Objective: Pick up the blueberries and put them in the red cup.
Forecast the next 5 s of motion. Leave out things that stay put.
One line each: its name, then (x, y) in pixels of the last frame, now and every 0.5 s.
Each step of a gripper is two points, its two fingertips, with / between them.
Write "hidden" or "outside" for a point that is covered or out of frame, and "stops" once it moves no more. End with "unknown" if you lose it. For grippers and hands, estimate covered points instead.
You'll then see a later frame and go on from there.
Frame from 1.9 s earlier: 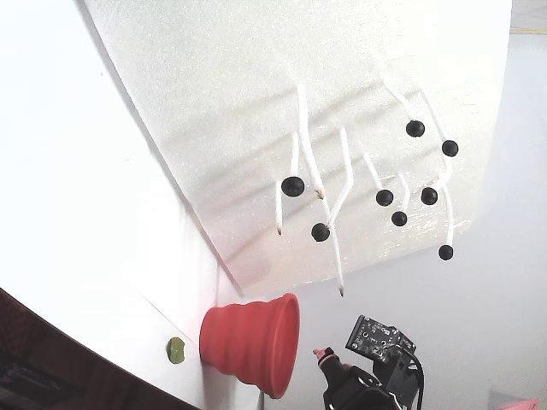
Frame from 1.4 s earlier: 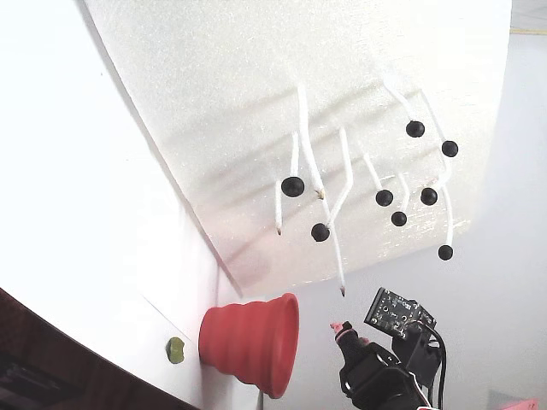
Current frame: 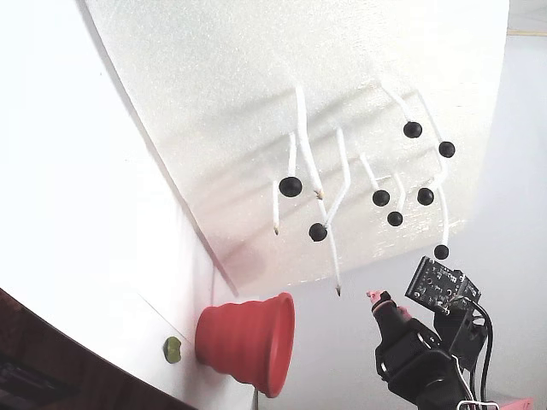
black gripper with pink tips: (369, 294)/(381, 298) (375, 286)/(387, 291) (390, 276)/(401, 281) (410, 265)/(422, 270) (421, 256)/(432, 261) (429, 248)/(439, 253) (433, 245)/(443, 250) (435, 245)/(444, 250) (436, 243)/(445, 249) (431, 240)/(441, 247) (425, 239)/(436, 246)

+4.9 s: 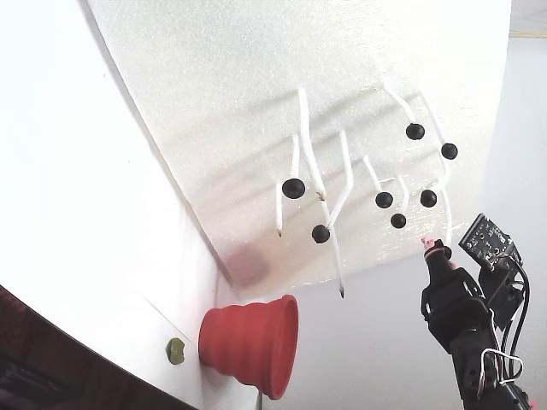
black gripper with pink tips: (425, 240)/(436, 247) (424, 237)/(436, 244) (428, 237)/(439, 244) (431, 238)/(441, 245) (423, 242)/(431, 247) (417, 248)/(425, 252) (406, 261)/(414, 265) (402, 300)/(409, 303) (382, 326)/(389, 328) (357, 339)/(364, 341) (345, 340)/(354, 343)

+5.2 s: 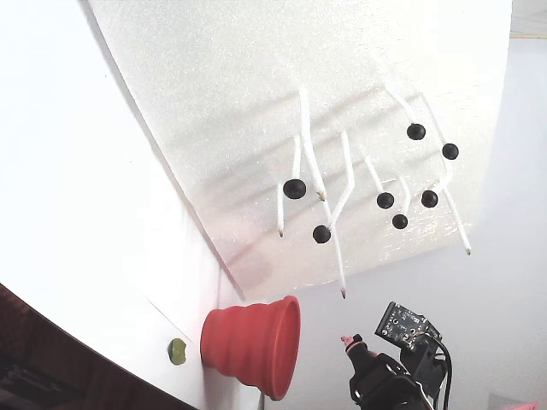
black gripper with pink tips: (344, 338)/(354, 343) (358, 324)/(369, 328) (370, 307)/(381, 312) (387, 285)/(398, 290) (387, 272)/(398, 277) (394, 259)/(405, 264) (394, 245)/(405, 250) (392, 233)/(403, 238) (391, 224)/(403, 230) (387, 216)/(399, 222) (387, 210)/(398, 216)

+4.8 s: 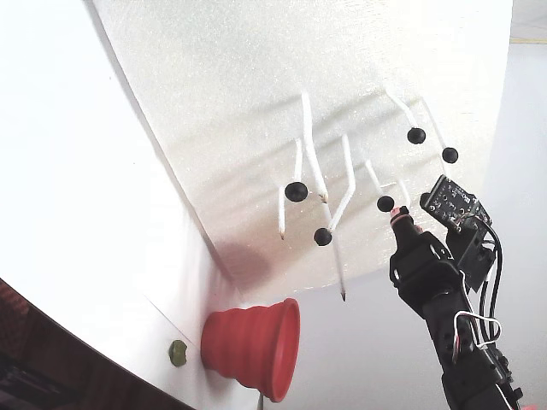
black gripper with pink tips: (392, 211)/(403, 217) (379, 208)/(391, 214) (389, 206)/(400, 212) (380, 207)/(391, 212) (376, 208)/(386, 213) (377, 208)/(386, 213) (365, 217)/(373, 221) (365, 226)/(373, 229) (375, 237)/(383, 241) (371, 266)/(379, 269) (364, 304)/(372, 307)

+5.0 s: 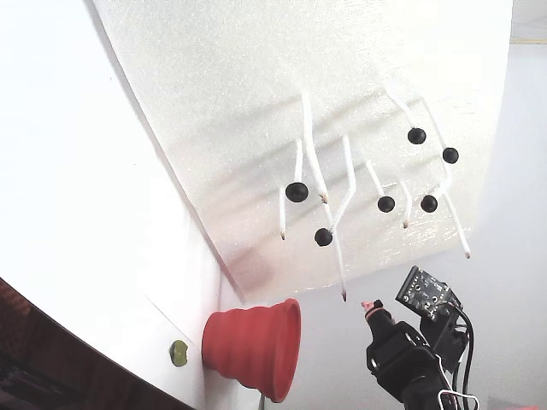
black gripper with pink tips: (364, 304)/(372, 307) (385, 327)/(393, 329) (385, 331)/(393, 333) (385, 335)/(393, 337) (375, 330)/(384, 333) (377, 314)/(387, 318) (379, 303)/(390, 307) (375, 297)/(386, 302) (367, 293)/(379, 298) (356, 284)/(369, 289) (329, 284)/(343, 289)

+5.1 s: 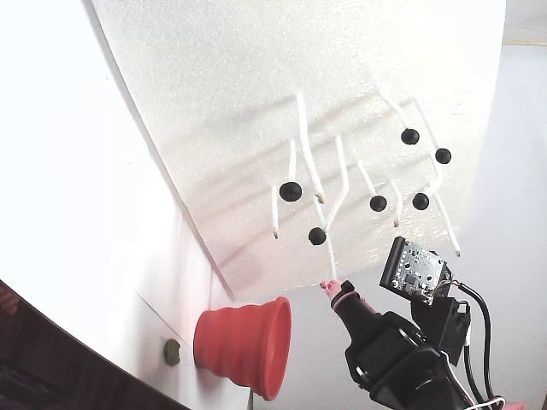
black gripper with pink tips: (323, 284)/(337, 290) (316, 265)/(330, 271) (309, 248)/(323, 253) (304, 237)/(318, 243) (302, 229)/(317, 236) (304, 224)/(319, 230) (303, 221)/(317, 228) (301, 220)/(314, 226) (301, 224)/(313, 230) (302, 229)/(312, 233) (317, 244)/(326, 248)

